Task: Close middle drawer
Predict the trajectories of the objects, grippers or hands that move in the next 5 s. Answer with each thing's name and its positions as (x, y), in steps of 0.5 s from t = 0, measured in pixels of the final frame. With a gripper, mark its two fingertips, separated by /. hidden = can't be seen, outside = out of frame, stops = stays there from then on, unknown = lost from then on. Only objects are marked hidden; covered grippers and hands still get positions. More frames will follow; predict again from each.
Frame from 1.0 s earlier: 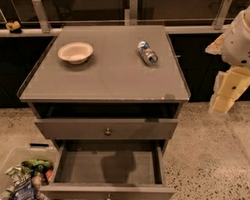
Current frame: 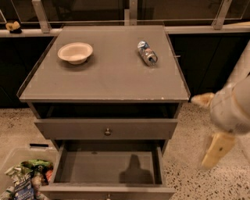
gray drawer with metal knob: (109, 170) (109, 170) (109, 170) (109, 170) (109, 170) (109, 170) (109, 170) (109, 170) (109, 170) (109, 168) (109, 163)
robot gripper: (191, 100)/(204, 168) (180, 141)/(191, 197) (171, 166)/(181, 198) (164, 180)/(172, 198) (161, 182)/(169, 198) (161, 183)/(168, 198) outside outside (147, 198)/(150, 198) (146, 194)/(147, 198) (146, 185)/(144, 198)

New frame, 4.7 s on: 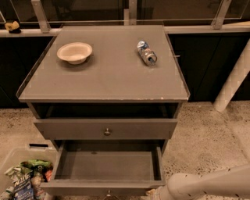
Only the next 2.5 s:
gray drawer with metal knob: (109, 168) (109, 160) (110, 153) (110, 148) (110, 148) (111, 143)
robot gripper: (146, 193)/(146, 198) (146, 181)/(143, 198) (145, 170)/(141, 198) (144, 163)/(138, 198) (143, 162)/(137, 198) (143, 157)/(135, 192)

